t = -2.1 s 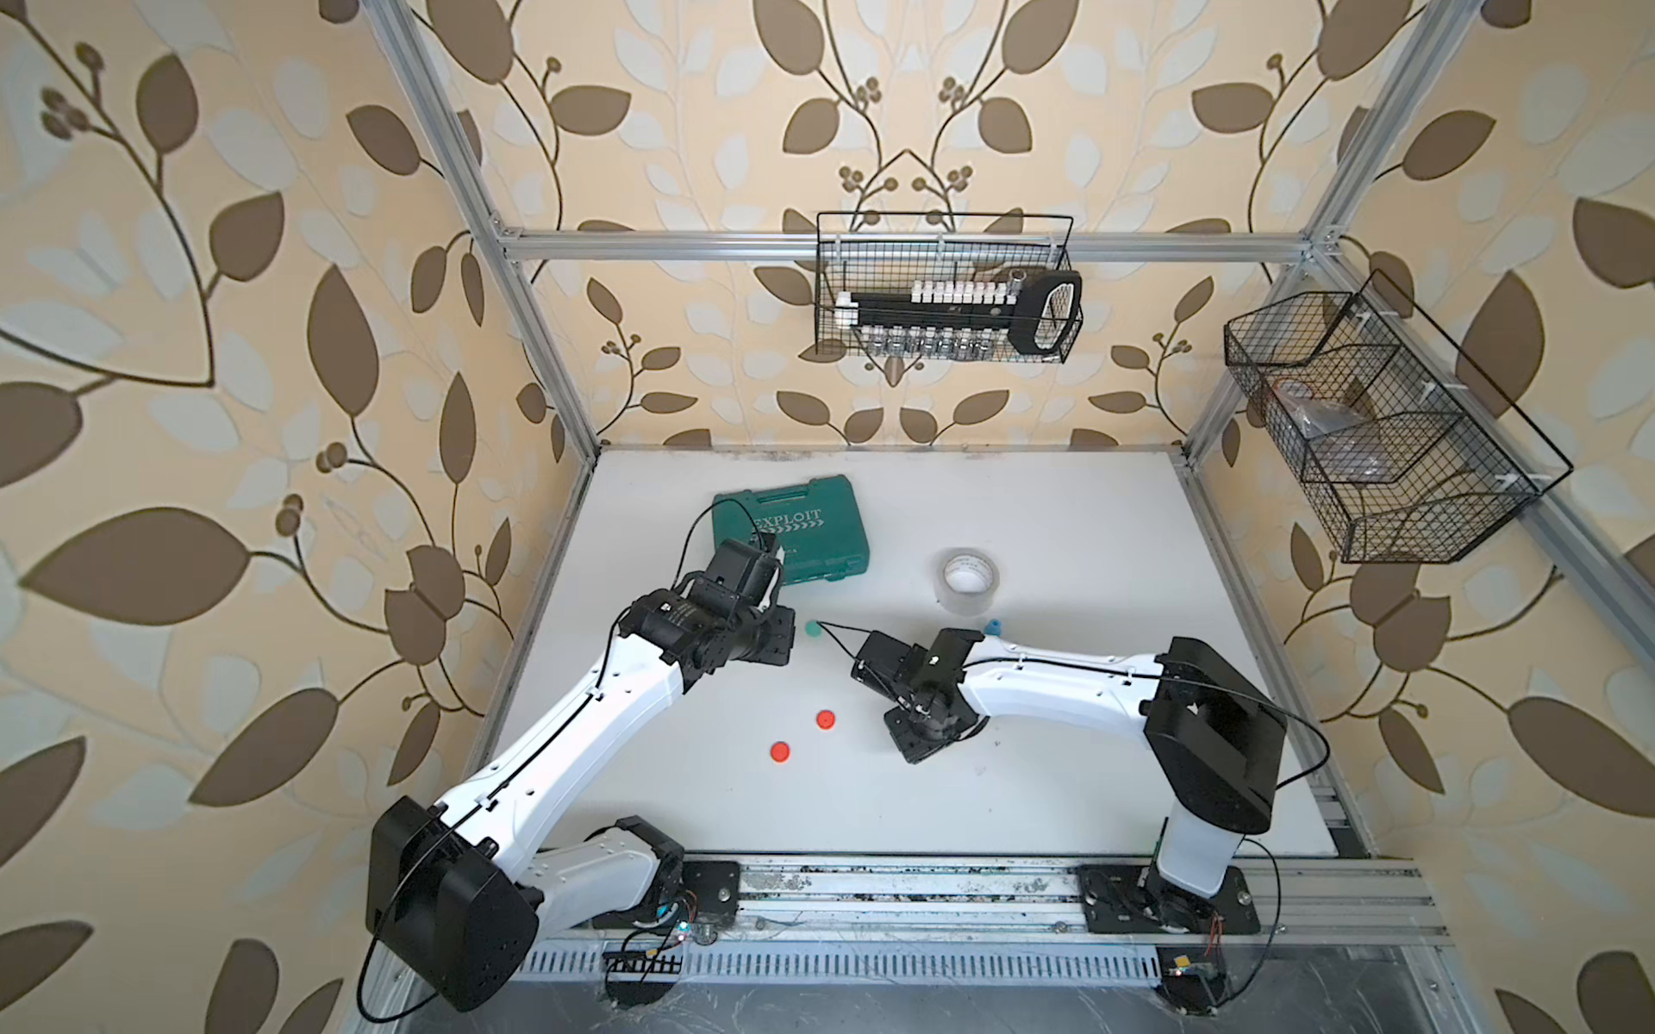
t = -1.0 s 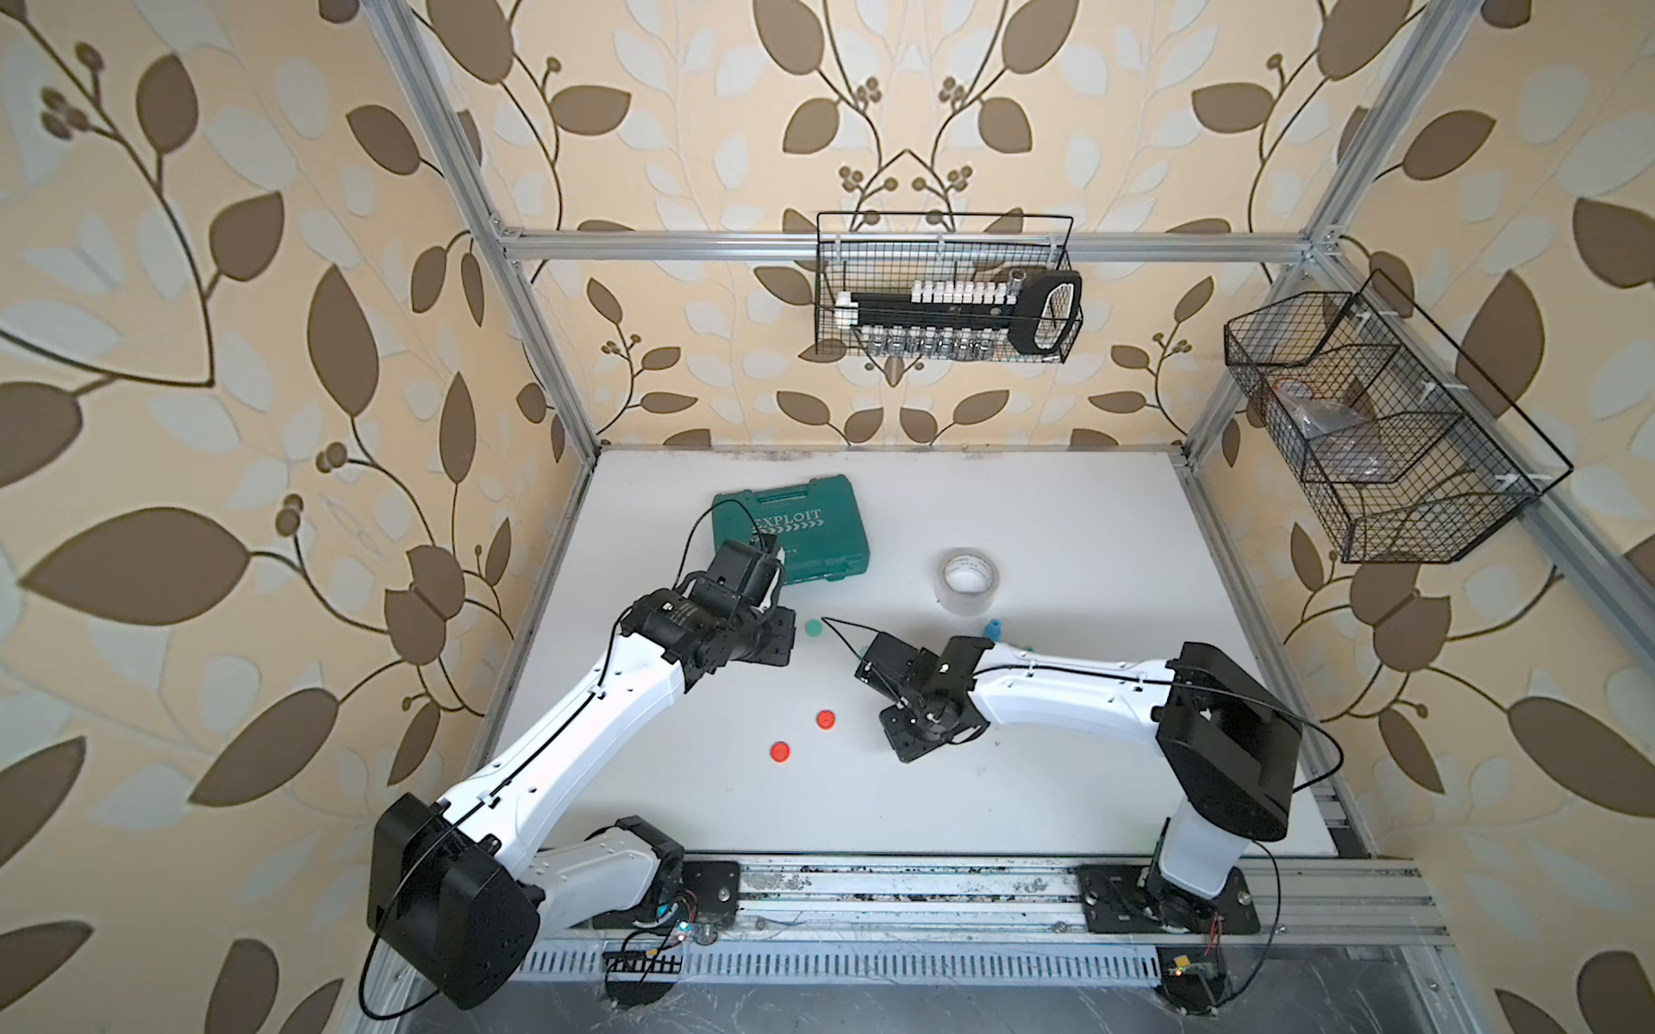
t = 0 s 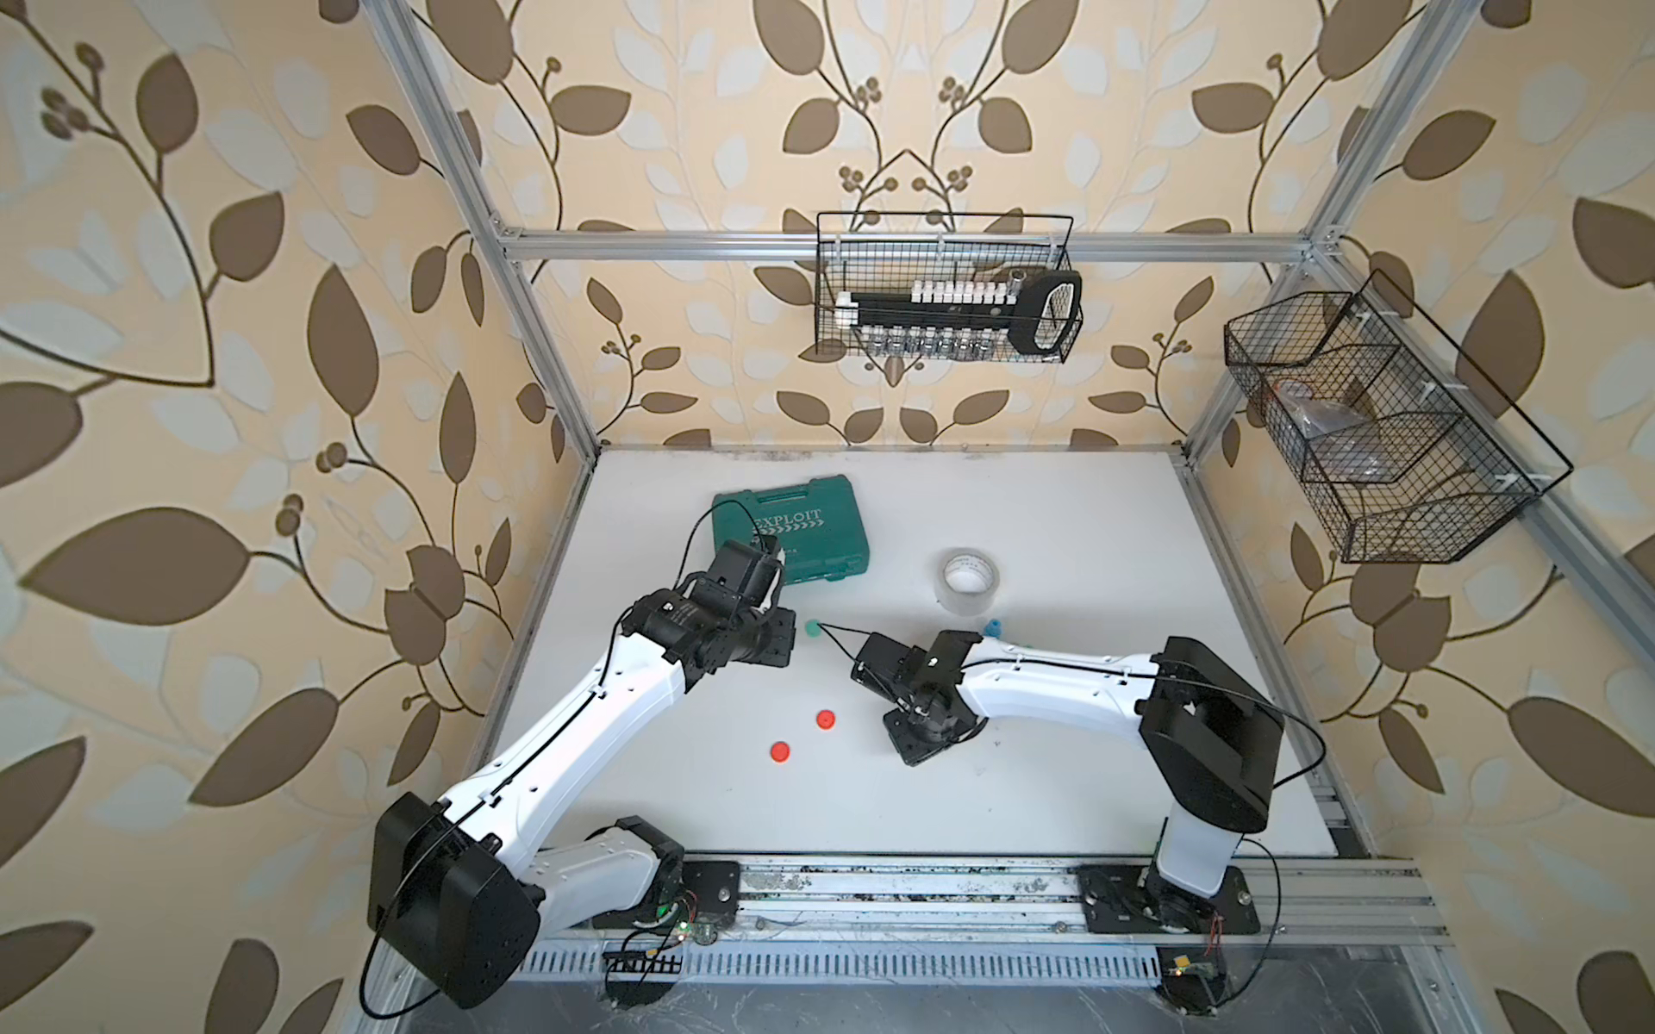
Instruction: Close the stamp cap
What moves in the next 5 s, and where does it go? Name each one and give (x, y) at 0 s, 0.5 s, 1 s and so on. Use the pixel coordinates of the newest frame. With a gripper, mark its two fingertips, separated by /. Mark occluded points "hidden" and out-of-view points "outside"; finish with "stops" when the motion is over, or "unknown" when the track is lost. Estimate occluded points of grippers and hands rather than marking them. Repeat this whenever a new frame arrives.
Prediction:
red stamp: hidden hidden (954, 664) (962, 641) (962, 644) (972, 646) stops
robot's right gripper: (921, 746)/(926, 743) (929, 723)/(934, 721) (956, 665)/(961, 663) (959, 639)/(969, 636) (962, 640)/(969, 638) (968, 641)/(979, 638) (966, 614)/(979, 611) (919, 638)/(933, 634) stops

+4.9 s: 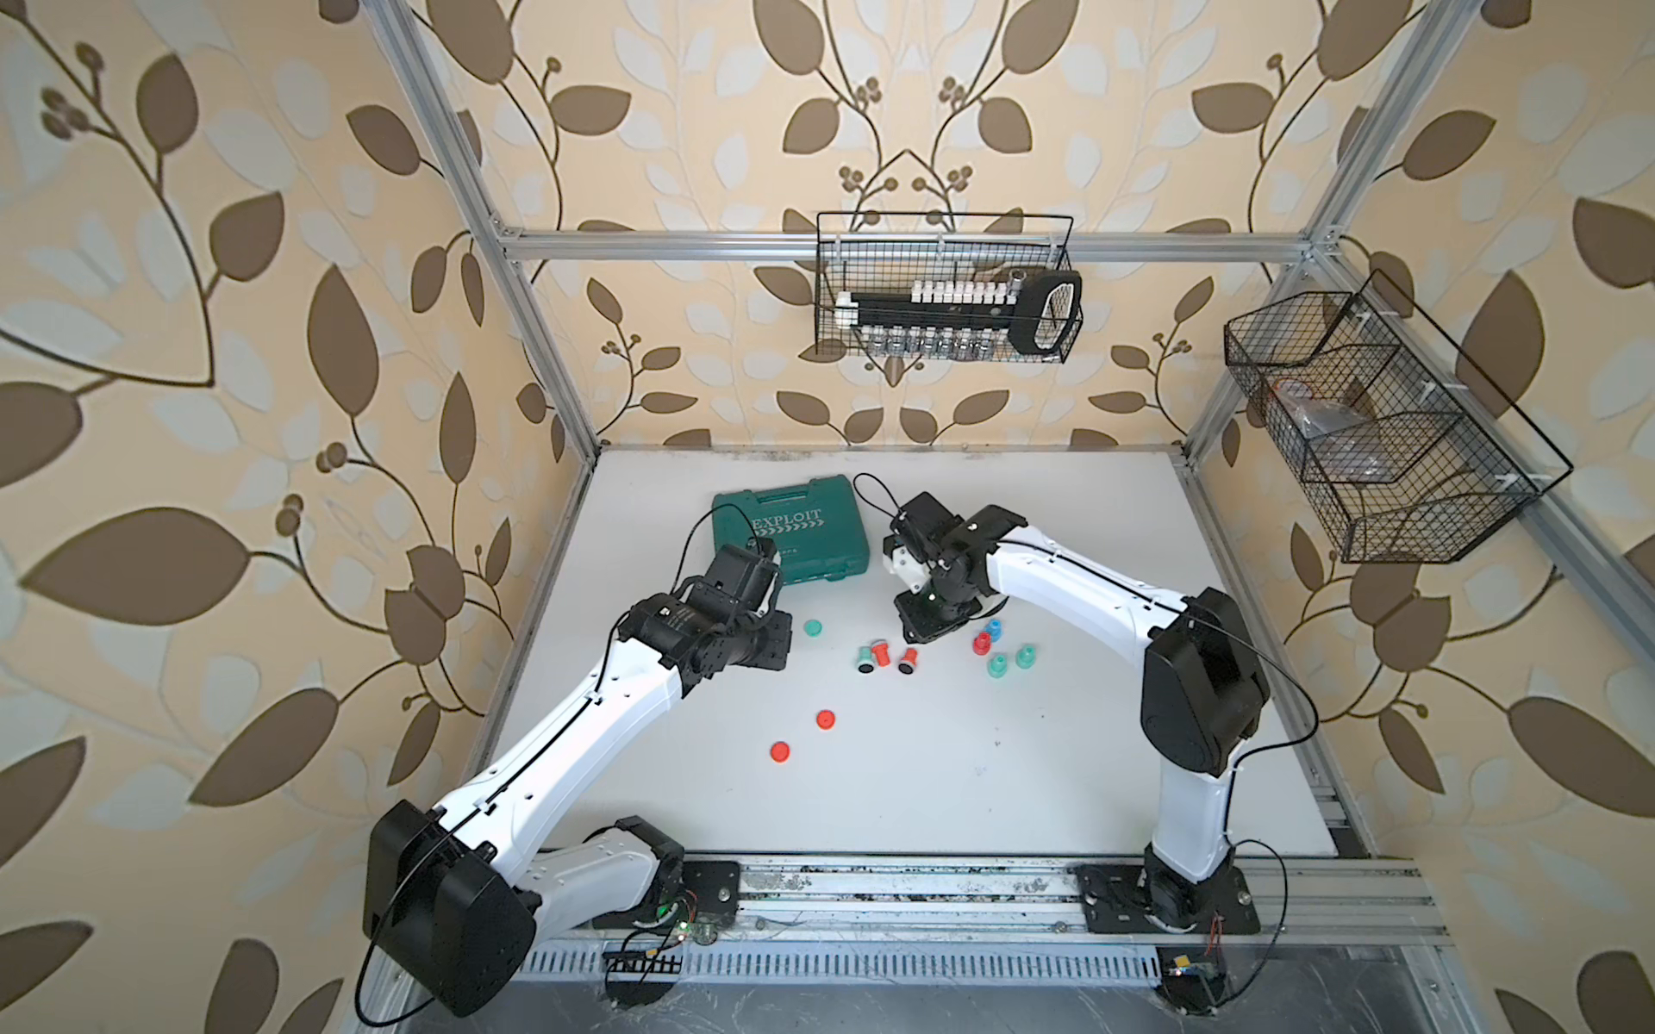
robot's right gripper: (910, 636)/(924, 630) (899, 613)/(911, 605) (889, 594)/(901, 585) (891, 597)/(902, 587) (892, 596)/(903, 585) (901, 620)/(907, 609) (930, 619)/(933, 604) (935, 643)/(932, 624) (923, 656)/(917, 635) (918, 674)/(911, 655) (907, 678)/(899, 659)

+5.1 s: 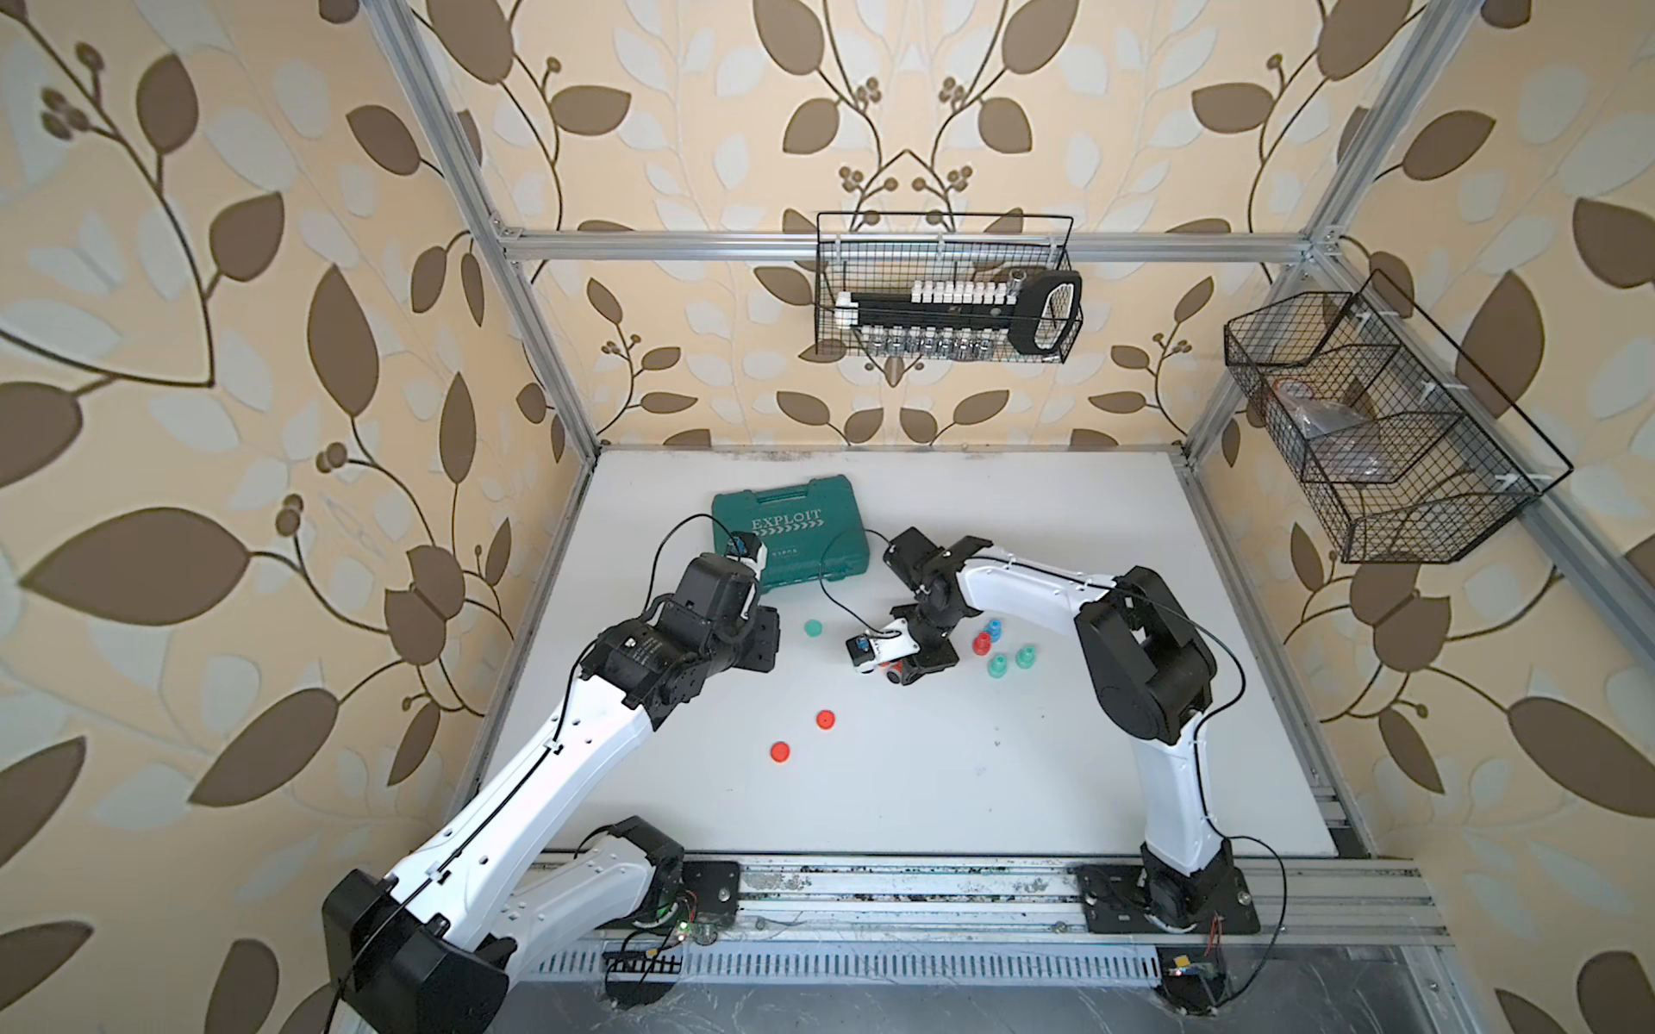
red stamp with black tip: (895, 672) (825, 677) (783, 670) (756, 693) (760, 734) (773, 747) stops
robot's left gripper: (749, 621)/(776, 625) (749, 621)/(776, 625) (764, 637)/(792, 642) (733, 656)/(767, 656) (735, 708)/(768, 698) (744, 671)/(777, 663) (742, 656)/(775, 649) stops
robot's right gripper: (905, 679)/(898, 662) (907, 684)/(901, 667) (897, 649)/(899, 629) (896, 620)/(907, 605) (896, 631)/(907, 616) (889, 616)/(899, 609) (861, 643)/(875, 637) (839, 647)/(854, 641) (842, 660)/(860, 653) (856, 684)/(879, 674) (865, 709)/(888, 693)

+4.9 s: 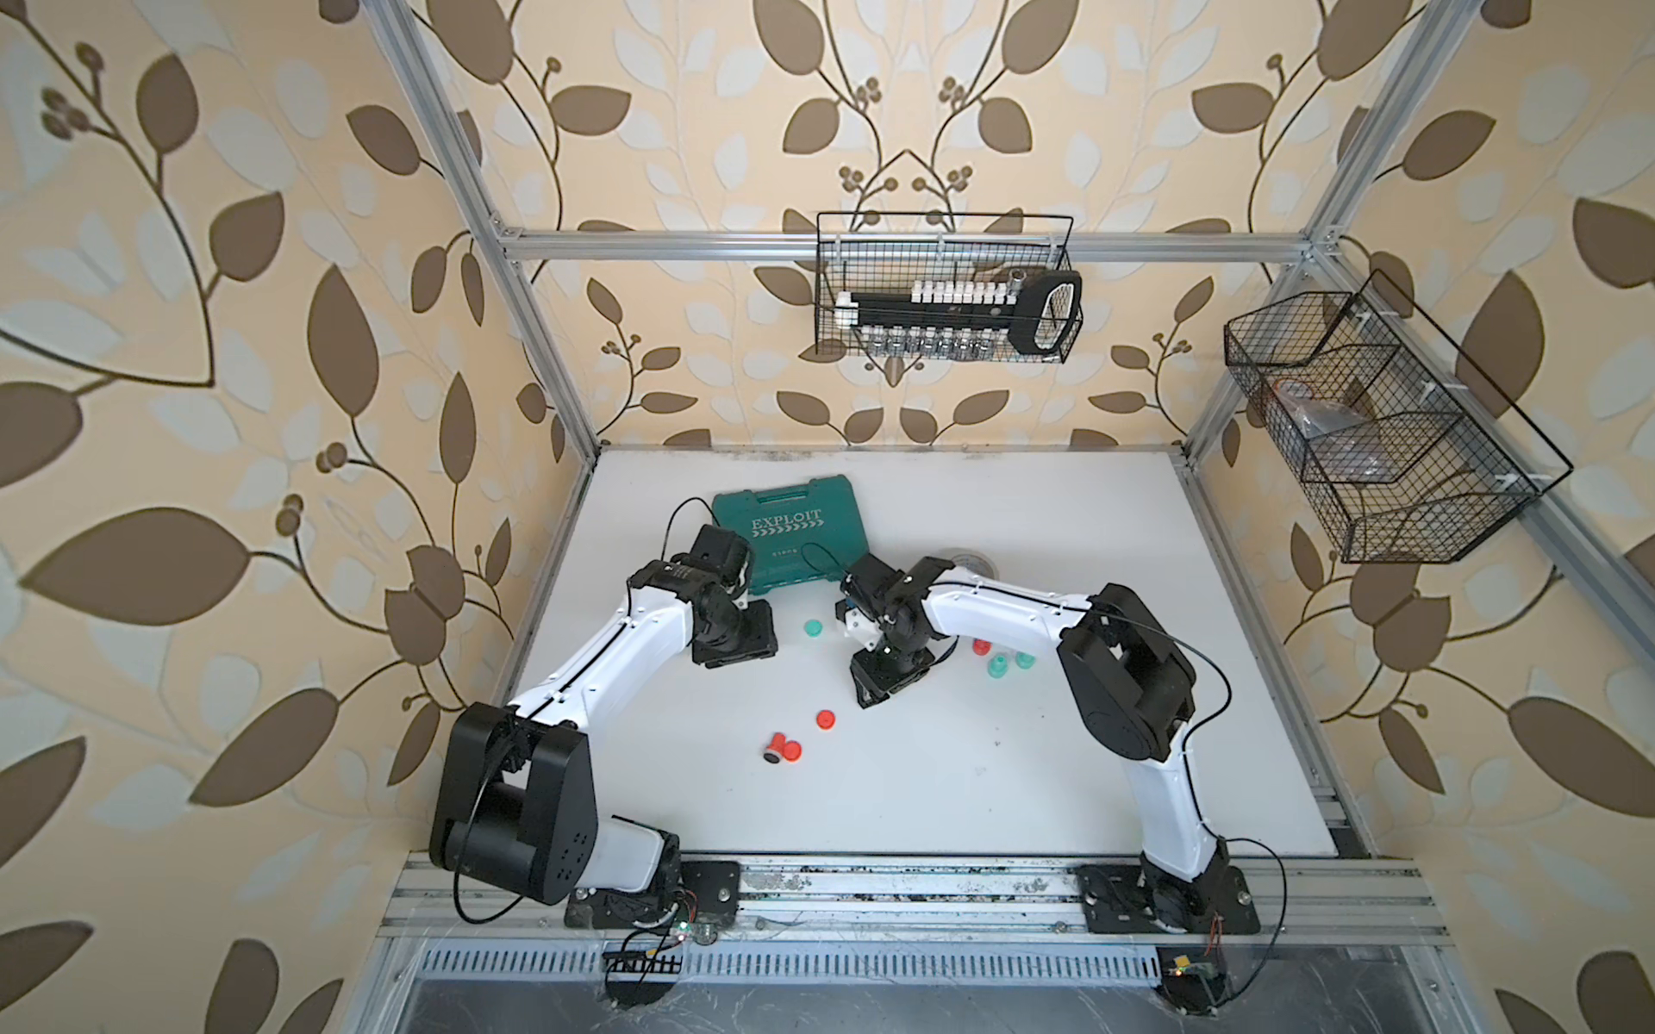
green stamp: hidden hidden hidden hidden hidden hidden hidden hidden (882, 636) (918, 651) hidden
robot's left gripper: (744, 653)/(776, 647) (744, 653)/(776, 647) (744, 653)/(776, 647) (744, 653)/(776, 647) (744, 653)/(776, 647) (744, 653)/(776, 647) (744, 653)/(776, 647) (751, 653)/(783, 647) (799, 627)/(832, 618) (868, 637)/(902, 632) (902, 660)/(939, 658)
robot's right gripper: (864, 701)/(888, 687) (869, 710)/(888, 693) (871, 707)/(883, 693) (872, 708)/(881, 697) (872, 709)/(881, 698) (872, 709)/(879, 699) (871, 709)/(879, 699) (871, 706)/(875, 701) (883, 649)/(887, 644) (924, 656)/(927, 649) (922, 663)/(925, 656)

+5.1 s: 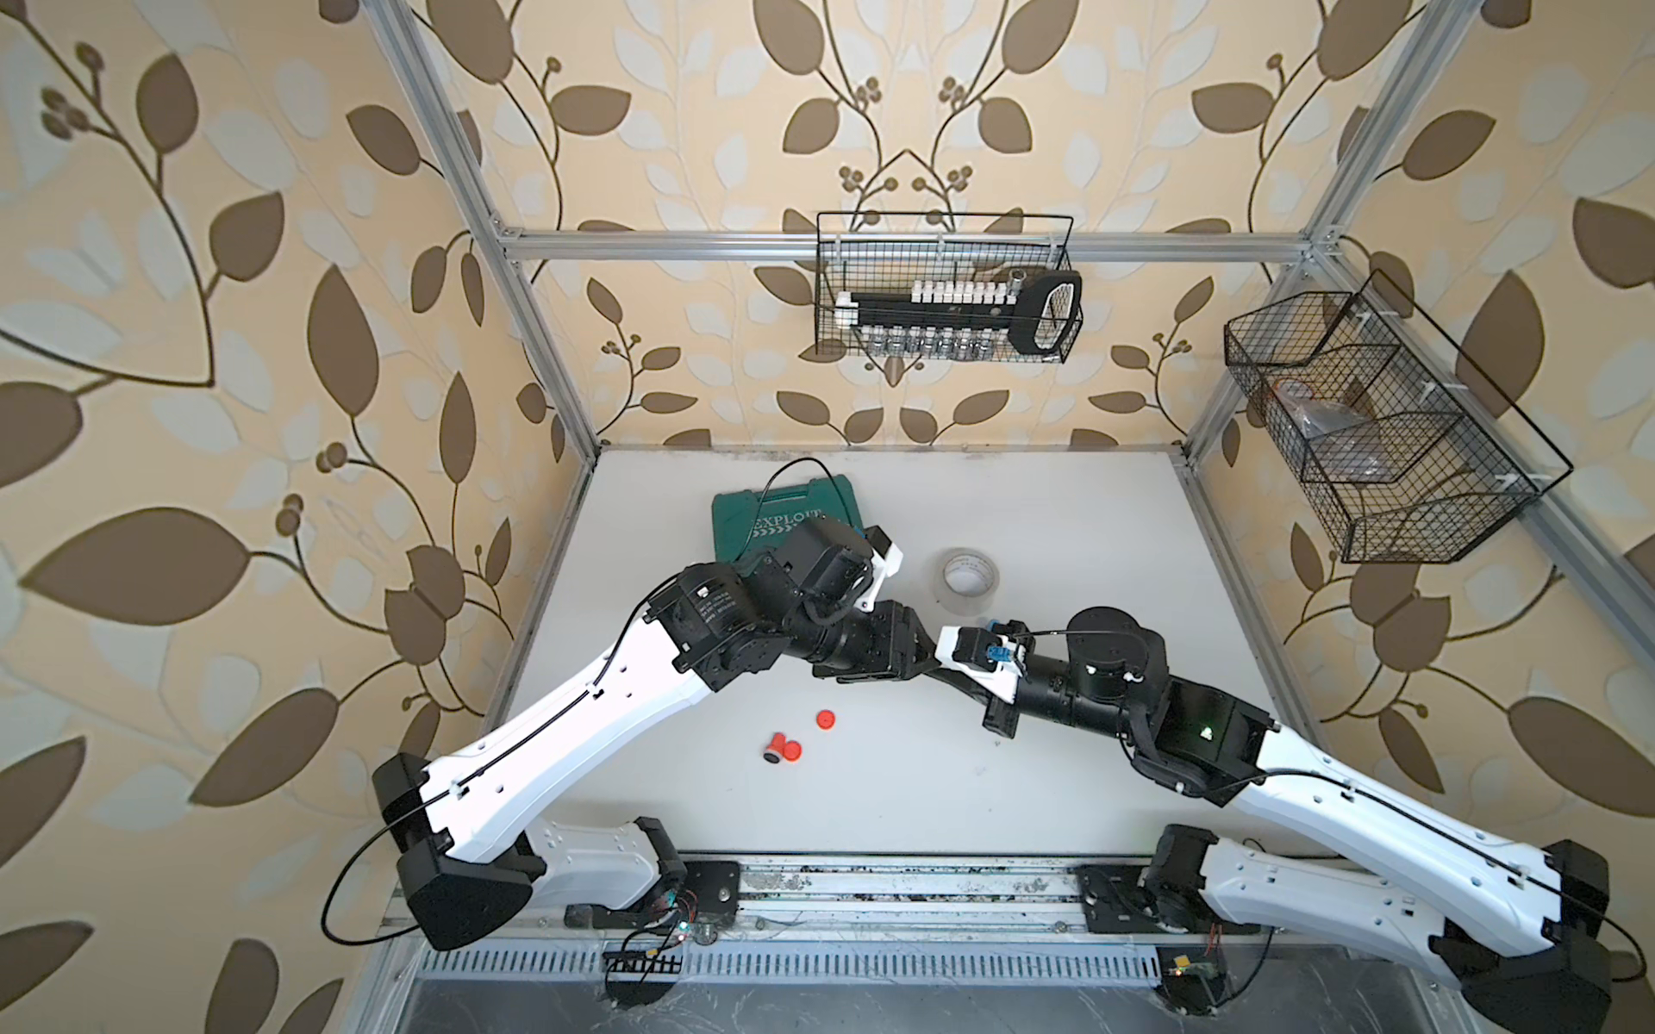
robot's left gripper: (904, 662)/(938, 659) (914, 660)/(933, 658) (917, 653)/(934, 651) (938, 621)/(948, 621) (951, 628)/(956, 628) (954, 628)/(959, 628) (956, 626)/(961, 626) (946, 622)/(958, 623) (811, 596)/(855, 598) (775, 642)/(796, 642) (803, 629)/(804, 629)
robot's right gripper: (922, 663)/(924, 655) (921, 664)/(923, 656) (927, 670)/(936, 642) (970, 654)/(979, 613) (962, 639)/(966, 594) (957, 633)/(959, 602) (956, 629)/(957, 612) (961, 625)/(962, 612) (949, 611)/(951, 602) (927, 625)/(932, 621) (964, 603)/(969, 599)

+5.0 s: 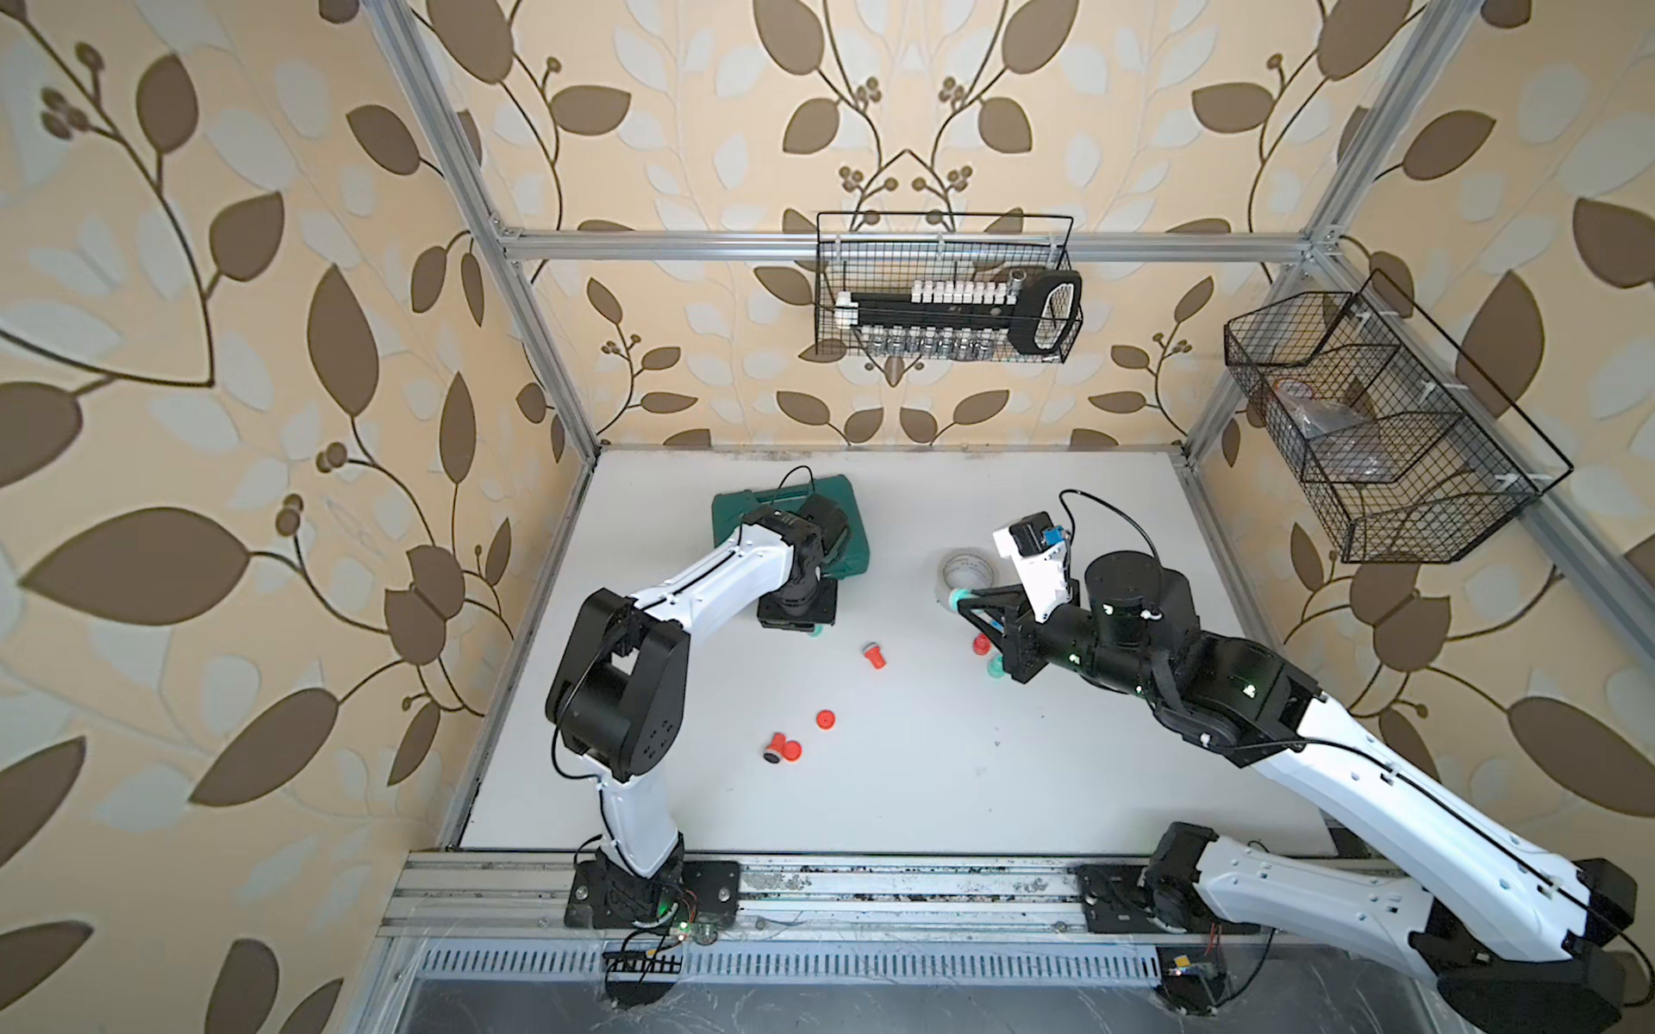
green stamp: (962, 600) (972, 607) (975, 607) (978, 607) (991, 606) (1037, 591) (1011, 618) hidden hidden hidden hidden
green cap: (812, 628) (812, 628) (813, 628) (817, 628) hidden (892, 768) (892, 768) (892, 768) hidden hidden hidden
robot's left gripper: (805, 627)/(806, 627) (820, 621)/(821, 621) (816, 625)/(818, 625) (820, 636)/(821, 636) (862, 722)/(863, 722) (897, 755)/(898, 756) (840, 655)/(842, 655) (732, 617)/(733, 616) stops
robot's right gripper: (965, 603)/(970, 600) (974, 610)/(979, 606) (978, 610)/(983, 607) (981, 610)/(986, 606) (994, 608)/(999, 605) (1039, 595)/(1045, 593) (1002, 631)/(1009, 629) (934, 723)/(940, 721) (898, 766)/(904, 763) stops

